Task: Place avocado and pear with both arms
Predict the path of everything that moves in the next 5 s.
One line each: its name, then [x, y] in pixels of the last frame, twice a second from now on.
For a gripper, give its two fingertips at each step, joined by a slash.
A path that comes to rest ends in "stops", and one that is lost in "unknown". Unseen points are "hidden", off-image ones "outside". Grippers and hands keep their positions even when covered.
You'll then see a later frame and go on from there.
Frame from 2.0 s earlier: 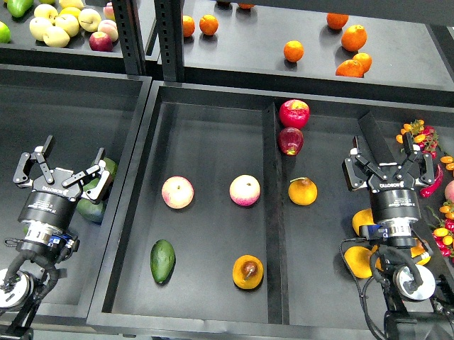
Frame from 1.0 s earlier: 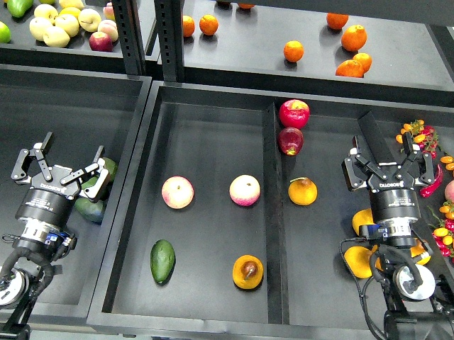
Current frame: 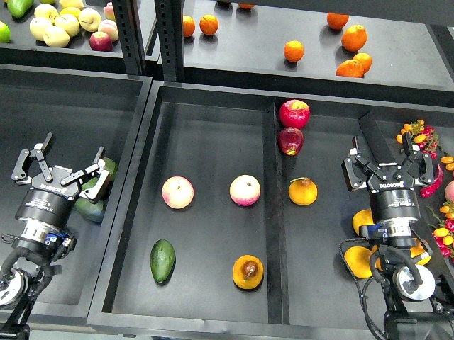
left gripper: [50, 134]/[102, 147] [134, 196]/[137, 218] [194, 244]/[161, 270] [187, 244]/[153, 266] [177, 243]/[143, 264] [177, 242]/[143, 263] [178, 246]/[144, 267] [179, 253]/[144, 273] [179, 258]/[146, 278] [183, 261]/[150, 280] [182, 260]/[152, 278]
right gripper: [355, 137]/[407, 134] [358, 112]/[409, 108] [360, 94]/[411, 91] [358, 92]/[409, 88] [361, 86]/[412, 82] [366, 79]/[418, 75] [367, 77]/[420, 73] [367, 75]/[421, 71] [367, 75]/[421, 71] stops

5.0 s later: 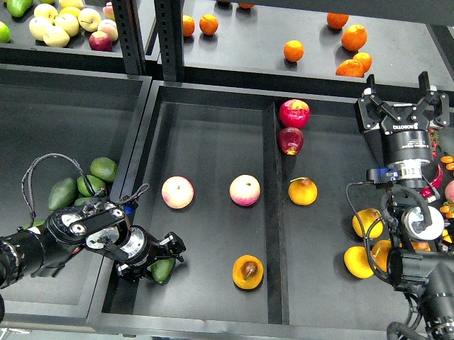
green avocado: [162, 261] [162, 259] [162, 254] [126, 190] [78, 192] [70, 203] [68, 216] [65, 222] [64, 227] [66, 229] [81, 225]
green avocado: [45, 231] [45, 231] hidden [45, 231] [45, 231] [45, 231] [44, 231] [43, 232] [41, 234] [39, 236] [38, 238]
left gripper: [182, 260]/[152, 278] [175, 252]/[150, 268] [175, 247]/[150, 263] [139, 180]/[115, 198] [89, 181]/[65, 202] [80, 192]/[56, 214] [78, 204]/[54, 226] [75, 211]/[51, 233] [74, 215]/[49, 237] [73, 218]/[47, 241] [74, 217]/[43, 245]
right gripper: [371, 75]/[424, 72] [370, 75]/[423, 73] [370, 78]/[423, 75] [370, 84]/[422, 81] [370, 83]/[422, 80] [369, 83]/[421, 81] [367, 86]/[420, 84] [366, 87]/[419, 85] [362, 90]/[415, 87] [360, 91]/[413, 88] [357, 94]/[409, 91]

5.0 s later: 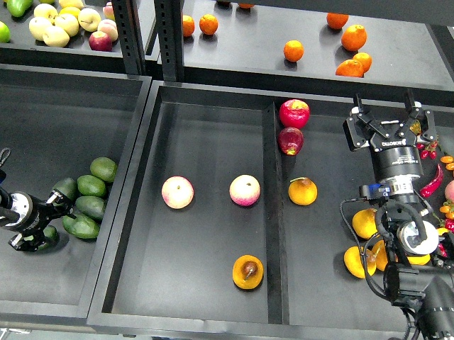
yellow pear with brown top: [248, 272] [248, 272] [248, 272] [248, 272] [248, 272] [248, 272] [248, 272] [247, 272] [246, 270] [247, 268] [248, 258]
left gripper: [75, 217]/[43, 245] [77, 215]/[45, 244] [85, 210]/[57, 239] [92, 207]/[66, 236] [99, 205]/[75, 233] [103, 203]/[80, 231] [107, 200]/[86, 230] [107, 201]/[87, 231] [108, 203]/[88, 233] [111, 205]/[90, 235] [113, 207]/[91, 236]
right gripper: [357, 94]/[409, 91] [314, 121]/[358, 91] [256, 232]/[265, 189] [260, 249]/[258, 208] [265, 265]/[252, 227] [264, 276]/[243, 239] [259, 285]/[237, 250] [253, 288]/[232, 254] [248, 284]/[232, 257] [248, 280]/[237, 258] [248, 269]/[240, 249]

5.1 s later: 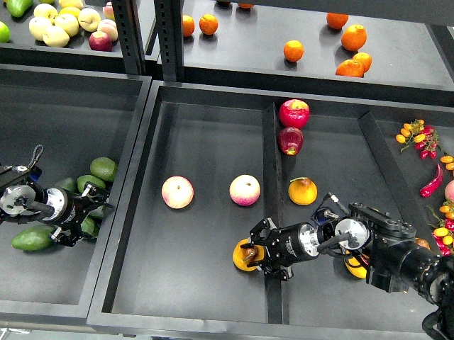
yellow pear with brown top: [248, 255] [266, 219] [316, 236] [323, 266] stops
left gripper: [113, 207]/[92, 236] [113, 207]/[92, 236] [112, 207]/[92, 236] [113, 207]/[92, 236] [113, 199]/[93, 231] [117, 169]/[106, 208] [125, 139]/[130, 181] [110, 115]/[129, 152] [105, 100]/[135, 132] [95, 103]/[129, 125] [84, 106]/[123, 118]
right gripper: [248, 266]/[240, 246] [265, 229]/[260, 211] [315, 246]/[310, 227] [324, 274]/[319, 255] [330, 269]/[325, 243] [335, 238]/[334, 199] [332, 205]/[338, 163] [315, 179]/[334, 143] [295, 157]/[323, 126] [312, 127]/[347, 108] [328, 98]/[372, 91]

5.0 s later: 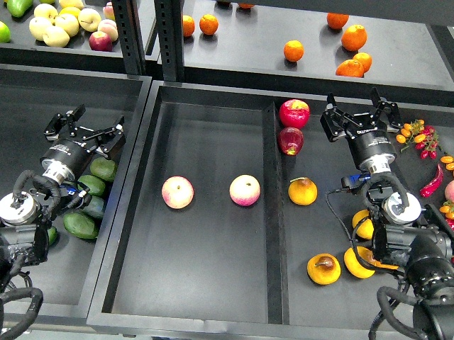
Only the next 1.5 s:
left gripper: [83, 106]/[123, 118] [56, 108]/[100, 116] [41, 102]/[88, 111] [27, 129]/[77, 140]
right gripper: [330, 95]/[374, 89] [332, 104]/[375, 98] [331, 110]/[374, 103] [336, 142]/[382, 134]

